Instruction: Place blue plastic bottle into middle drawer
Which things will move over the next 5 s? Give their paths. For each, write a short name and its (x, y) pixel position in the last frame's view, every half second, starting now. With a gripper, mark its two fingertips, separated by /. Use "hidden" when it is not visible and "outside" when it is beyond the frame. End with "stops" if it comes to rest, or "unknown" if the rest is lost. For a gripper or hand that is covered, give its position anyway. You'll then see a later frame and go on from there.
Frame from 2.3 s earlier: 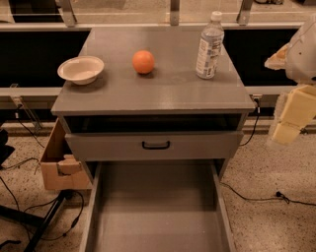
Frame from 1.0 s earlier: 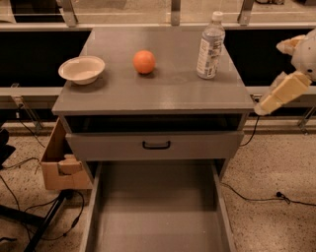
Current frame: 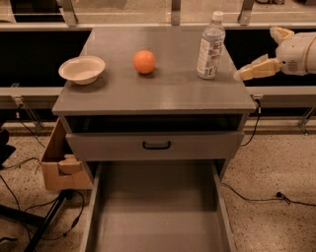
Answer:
clear plastic bottle with white cap: (210, 48) (210, 48) (210, 48) (210, 48) (210, 47) (213, 46) (234, 36) (273, 18) (278, 30) (269, 48) (260, 61)
robot gripper with yellow fingers: (236, 76)/(272, 30) (224, 66)/(255, 28) (215, 64)/(242, 30) (206, 62)/(231, 30) (201, 57)/(219, 34) (201, 51)/(214, 37) (221, 44)/(234, 28) (258, 24)/(273, 7) (260, 40)/(280, 16) (250, 63)/(273, 33) (241, 75)/(265, 46)

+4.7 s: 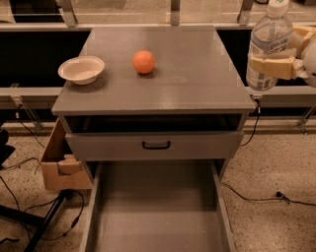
clear plastic bottle with white cap: (269, 48) (254, 81) (236, 139) (206, 173) (184, 193) (179, 191) (165, 188) (155, 188) (146, 190) (140, 193) (136, 195)
robot gripper with yellow fingers: (250, 63)/(273, 33) (236, 93)/(259, 66) (221, 149)/(242, 124) (191, 178)/(210, 158) (172, 197)/(188, 180) (166, 195)/(183, 178) (155, 192)/(169, 175) (145, 192)/(159, 176) (137, 194)/(150, 179) (130, 197)/(143, 182) (127, 199)/(140, 183)

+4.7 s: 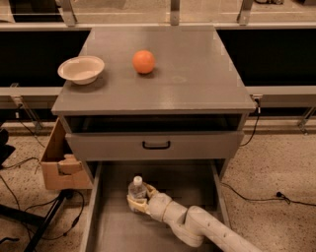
clear plastic bottle with white cap: (137, 194) (136, 195) (135, 196) (134, 200) stops
robot gripper with yellow fingers: (128, 198)/(141, 183) (126, 200)/(140, 183) (124, 201)/(139, 184) (120, 216)/(150, 176) (126, 220)/(152, 177) (137, 225)/(159, 179) (156, 228)/(169, 180) (168, 225)/(180, 174) (167, 224)/(178, 172) (172, 221)/(182, 166) (186, 215)/(195, 152)

